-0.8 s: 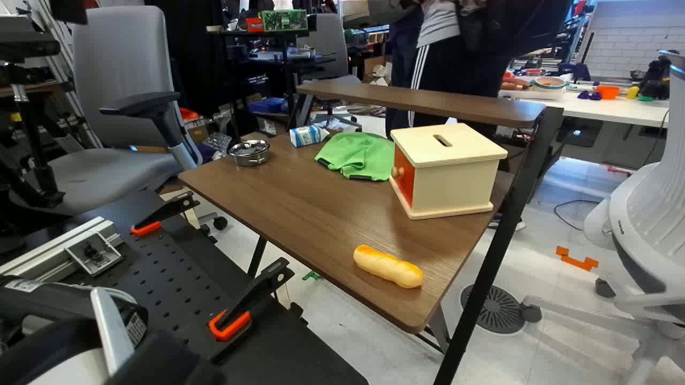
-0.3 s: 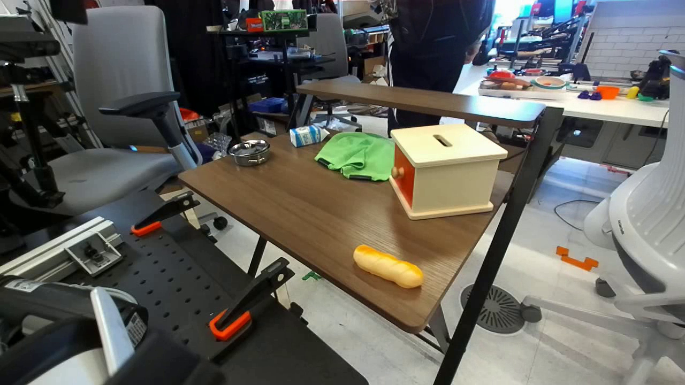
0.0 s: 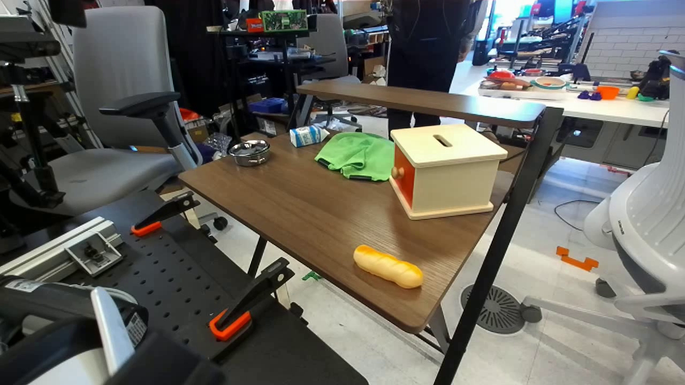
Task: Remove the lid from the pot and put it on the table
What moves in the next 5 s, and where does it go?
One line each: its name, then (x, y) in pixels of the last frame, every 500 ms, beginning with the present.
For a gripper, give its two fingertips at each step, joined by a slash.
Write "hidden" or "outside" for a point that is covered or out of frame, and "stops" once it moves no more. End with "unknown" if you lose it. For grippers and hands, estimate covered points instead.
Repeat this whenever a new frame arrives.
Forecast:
gripper: outside/(68, 22) (101, 37)/(72, 56) (167, 63)/(134, 75) (208, 77)/(182, 79) (211, 95)/(190, 95) (214, 106)/(197, 106) (228, 119)/(212, 118) (242, 134)/(227, 130) (244, 141)/(230, 135) (246, 147)/(234, 140) (254, 150)/(248, 146)

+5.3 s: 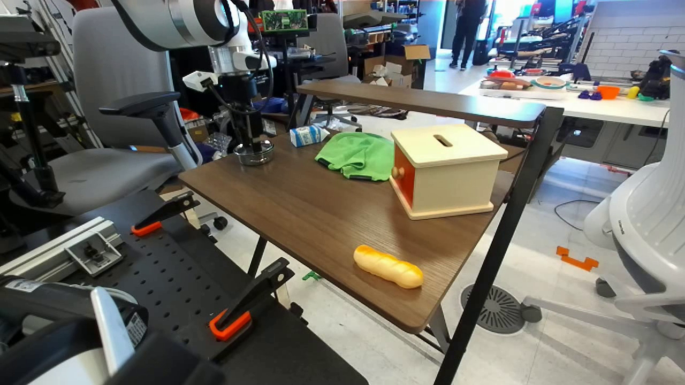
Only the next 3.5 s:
steel pot lid with black knob: (254, 148) (254, 146) (255, 143) (259, 150) (263, 156) (268, 170) (276, 198) (280, 197)
gripper: (258, 151)/(248, 145) (257, 151)/(248, 146) (254, 148)/(250, 146) (254, 148)/(251, 146) (262, 141)/(258, 141) (268, 171)/(264, 171) (276, 201)/(272, 201) (285, 201)/(277, 199)

